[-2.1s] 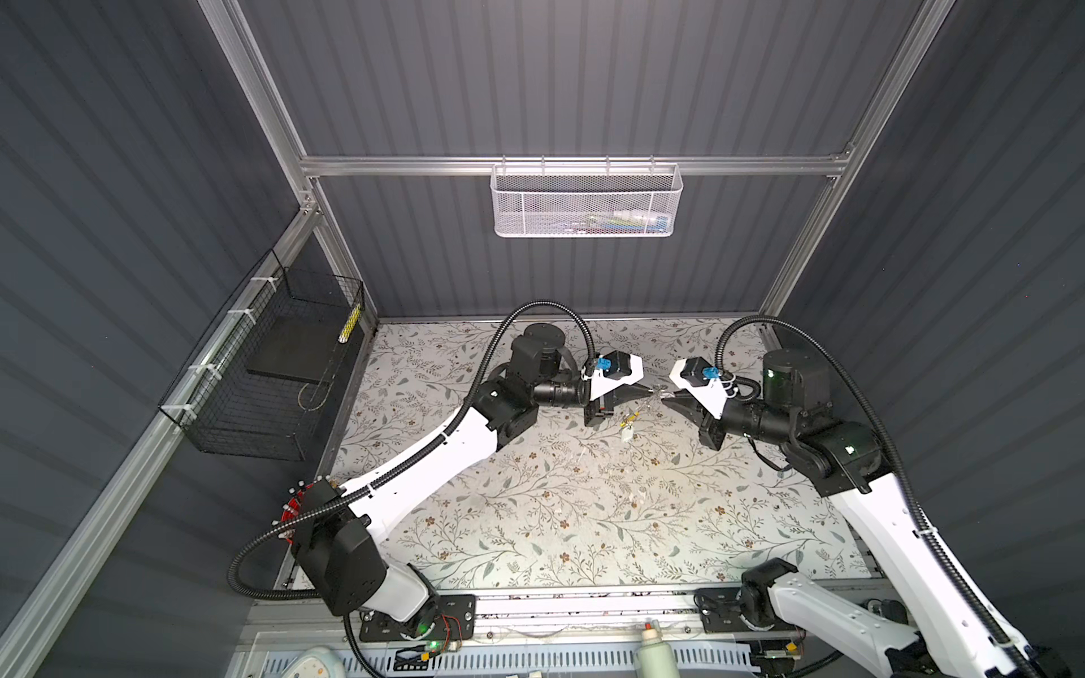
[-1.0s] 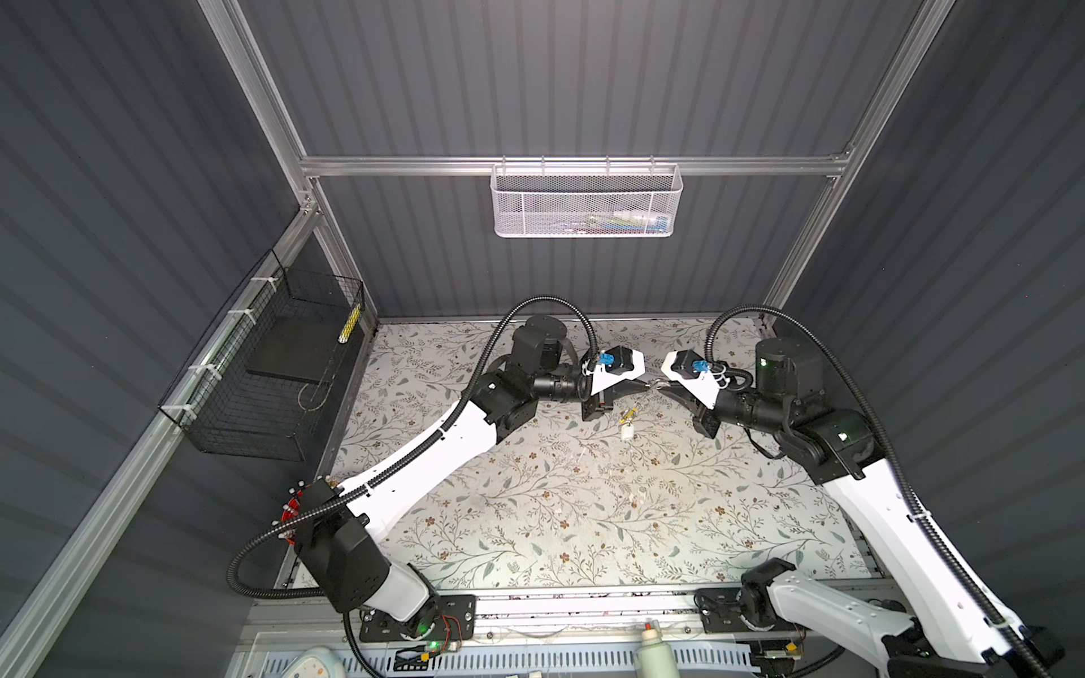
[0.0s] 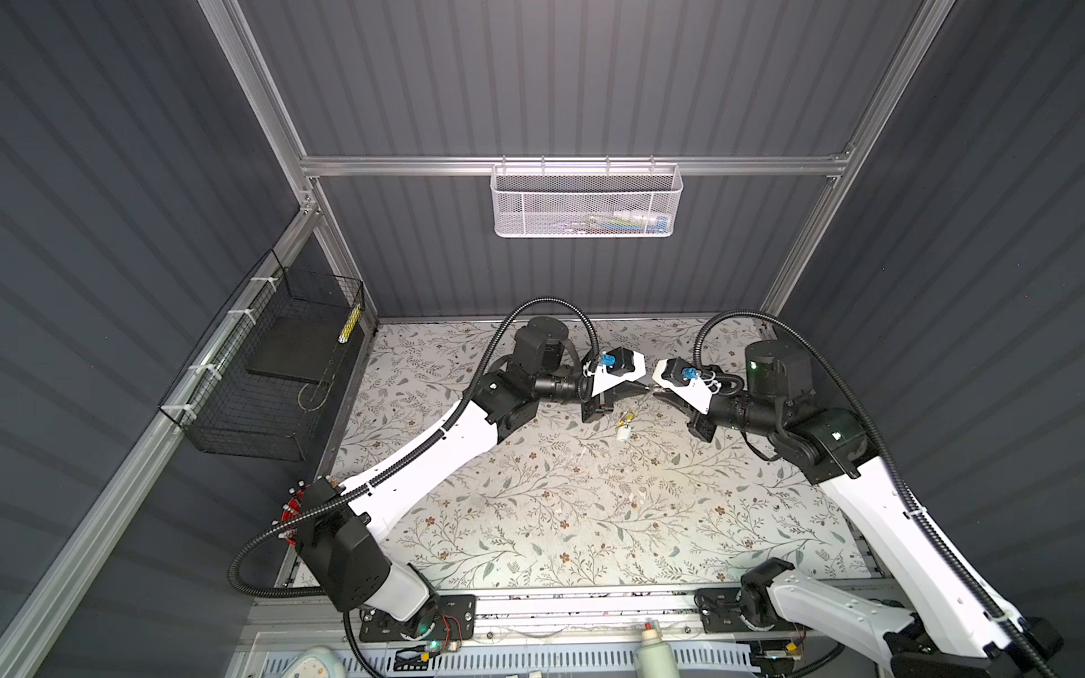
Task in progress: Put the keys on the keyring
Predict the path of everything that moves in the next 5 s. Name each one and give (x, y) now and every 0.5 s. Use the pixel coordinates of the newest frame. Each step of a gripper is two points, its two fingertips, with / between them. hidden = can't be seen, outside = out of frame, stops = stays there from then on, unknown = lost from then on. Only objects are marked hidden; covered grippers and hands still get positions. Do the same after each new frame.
large metal keyring with yellow grip: (634, 405) (634, 406) (633, 406) (630, 410) (622, 416) (609, 428) (554, 398) (554, 418) (571, 433) (586, 441) (590, 442)
key with pale tag: (622, 431) (625, 431) (624, 432) (622, 435) (613, 441) (598, 449) (549, 422) (546, 438) (562, 453) (577, 463) (583, 465)
small key with pinkish head: (654, 392) (657, 395) (650, 395) hidden hidden (607, 407) (557, 380) hidden hidden hidden hidden
robot's left gripper: (647, 390)/(647, 390) (648, 391)/(648, 391) (647, 393)/(647, 393) (647, 393)/(647, 394) (632, 401)/(632, 402) (596, 410)/(599, 419) (503, 374)/(521, 387) (486, 373)/(506, 384) (495, 380)/(515, 390) stops
robot's right gripper: (656, 394)/(656, 392) (663, 402)/(664, 401) (655, 405)/(656, 404) (658, 399)/(659, 398) (649, 406)/(649, 405) (621, 416)/(621, 415) (554, 380)/(554, 379) (572, 433)/(572, 433) (606, 455)/(606, 454) (626, 459)/(626, 458) (650, 463)/(655, 449)

